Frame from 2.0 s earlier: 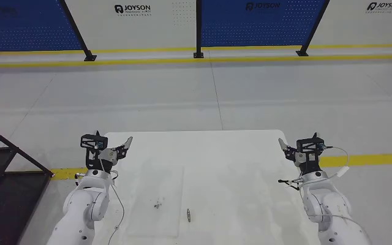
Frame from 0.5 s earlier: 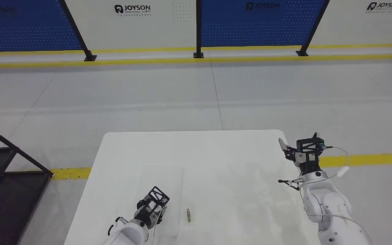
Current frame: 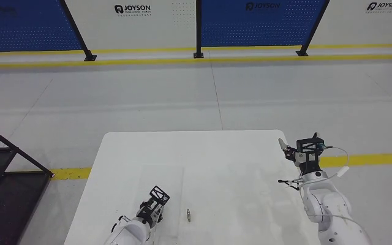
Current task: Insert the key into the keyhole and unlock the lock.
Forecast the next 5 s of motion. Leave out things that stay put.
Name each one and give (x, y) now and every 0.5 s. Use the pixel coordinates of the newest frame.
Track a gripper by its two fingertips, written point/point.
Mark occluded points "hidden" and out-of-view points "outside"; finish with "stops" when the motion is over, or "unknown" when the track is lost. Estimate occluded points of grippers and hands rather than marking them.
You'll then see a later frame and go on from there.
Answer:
small metal key: hidden hidden hidden hidden hidden hidden (157, 199) (146, 204) stops
robot's left gripper: (152, 198)/(164, 208) (154, 200)/(162, 206) (153, 201)/(162, 209) (156, 204)/(158, 205) (154, 202)/(154, 202) (153, 203)/(153, 203) (155, 196)/(155, 197) (143, 205)/(144, 206) (139, 206)/(140, 206) stops
robot's right gripper: (277, 140)/(316, 135) (277, 140)/(316, 135) (277, 140)/(316, 135) (277, 140)/(316, 135) (277, 140)/(316, 135) (277, 140)/(316, 135) (277, 140)/(316, 135) (277, 140)/(316, 135) (225, 197)/(255, 173) (189, 243)/(210, 209) (178, 230)/(197, 206)

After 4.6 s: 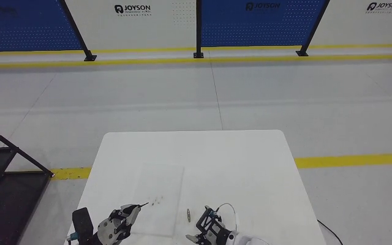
small metal key: (143, 205) (143, 205) (143, 204) (144, 202) (146, 203) (149, 199) (157, 198) (172, 200) (176, 201) (177, 200) (179, 198)
brass padlock: (189, 215) (188, 214) (189, 209) (194, 191) stops
robot's left gripper: (139, 206)/(140, 206) (139, 206)/(140, 206) (139, 206)/(140, 206) (138, 202)/(138, 202) (140, 203)/(141, 204) (143, 197)/(143, 198) (154, 199)/(154, 199) (168, 198)/(168, 199) (171, 200)/(171, 200) (172, 199)/(172, 199) (174, 196)/(174, 196)
robot's right gripper: (185, 239)/(207, 208) (179, 228)/(195, 208) (185, 211)/(186, 211) (191, 190)/(192, 190) (193, 190)/(193, 190) (186, 189)/(187, 189) (193, 189)/(193, 188) stops

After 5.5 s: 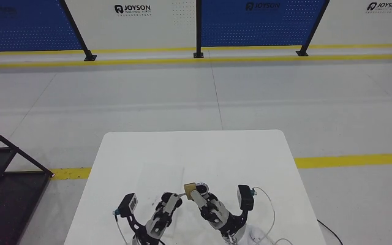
small metal key: (180, 195) (181, 195) (182, 194) (182, 195) (183, 196) (183, 198) (182, 200) (182, 200) (183, 198) (184, 194) (164, 221)
brass padlock: (194, 190) (189, 192) (191, 191) (192, 192) (191, 193) (191, 194) (191, 195) (192, 195) (194, 193) (194, 191) (168, 214)
robot's left gripper: (176, 194)/(176, 195) (177, 194)/(177, 194) (175, 188)/(174, 204) (177, 192)/(177, 200) (179, 197)/(179, 197) (180, 198)/(180, 199) (179, 201)/(179, 202) (179, 201)/(180, 202) (179, 201)/(179, 201) (147, 185)/(171, 217) (113, 184)/(131, 217)
robot's right gripper: (191, 190)/(191, 189) (186, 192)/(186, 191) (188, 191)/(188, 190) (190, 191)/(190, 190) (187, 193)/(188, 192) (187, 194)/(187, 194) (187, 196)/(187, 195) (185, 197)/(185, 196) (185, 197)/(185, 196) (192, 184)/(192, 184) (162, 223)/(162, 222)

